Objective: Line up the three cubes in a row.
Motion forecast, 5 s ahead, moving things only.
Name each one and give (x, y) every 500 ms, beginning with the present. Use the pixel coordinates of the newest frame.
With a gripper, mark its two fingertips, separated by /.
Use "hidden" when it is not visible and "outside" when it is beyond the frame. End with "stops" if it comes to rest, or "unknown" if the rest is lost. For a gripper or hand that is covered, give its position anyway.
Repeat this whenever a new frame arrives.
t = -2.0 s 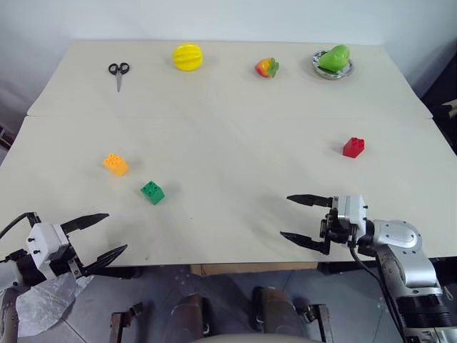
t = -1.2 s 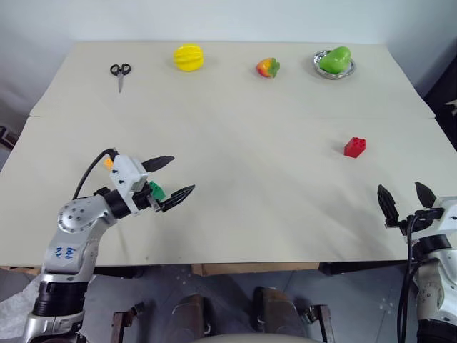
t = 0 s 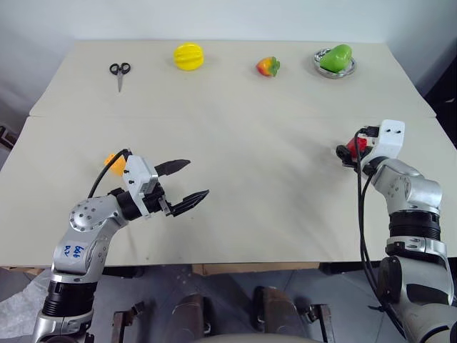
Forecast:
red cube: (355, 147) (355, 146) (291, 120) (272, 170) (275, 178) (278, 179) (283, 179) (279, 179) (283, 179) (285, 179) (287, 179)
green cube: hidden hidden (149, 194) (152, 193) (152, 193) (152, 193) (159, 190) (155, 191) (183, 187) (215, 182) (248, 178)
orange cube: (116, 164) (116, 164) (111, 166) (114, 165) (115, 165) (115, 165) (123, 161) (119, 164) (123, 161) (125, 160) (126, 159)
left gripper: (191, 161)/(209, 190) (191, 164)/(209, 191) (171, 174)/(188, 206) (174, 176)/(191, 209) (174, 177)/(189, 211) (116, 174)/(142, 199) (66, 224)/(96, 238) (139, 181)/(162, 197) (174, 179)/(187, 193) (209, 173)/(216, 191) (244, 166)/(245, 189)
right gripper: (371, 141)/(339, 149) (363, 144)/(343, 146) (297, 114)/(285, 126) (273, 162)/(270, 178) (273, 169)/(273, 188) (286, 142)/(287, 178) (283, 182)/(286, 221) (308, 182)/(308, 218) (315, 185)/(310, 220) (323, 188)/(314, 223) (331, 192)/(318, 226)

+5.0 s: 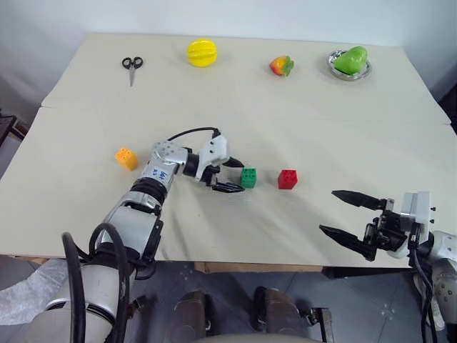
orange cube: (126, 159) (117, 162) (124, 160) (121, 162) (123, 164) (127, 166) (128, 168) (129, 172) (155, 174) (199, 173) (211, 175)
left gripper: (244, 166)/(245, 189) (159, 161)/(175, 188) (68, 208)/(101, 216) (85, 169)/(114, 178) (112, 160)/(131, 168) (121, 161)/(137, 175) (121, 159)/(136, 182) (124, 165)/(136, 183) (149, 170)/(156, 183) (193, 167)/(197, 182) (205, 168)/(207, 184)
right gripper: (331, 192)/(318, 226) (293, 171)/(283, 206) (283, 167)/(274, 204) (281, 173)/(273, 211) (283, 177)/(273, 213) (284, 177)/(273, 213) (284, 176)/(273, 212) (284, 176)/(273, 212) (291, 178)/(280, 214) (308, 187)/(297, 220) (317, 192)/(305, 224)

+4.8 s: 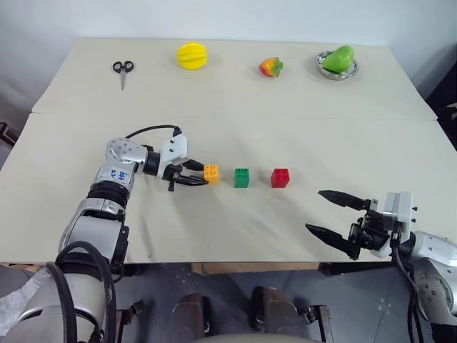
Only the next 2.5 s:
left gripper: (206, 168)/(208, 182) (204, 169)/(204, 186) (201, 169)/(200, 189) (207, 169)/(207, 194) (204, 171)/(208, 187) (203, 167)/(205, 186)

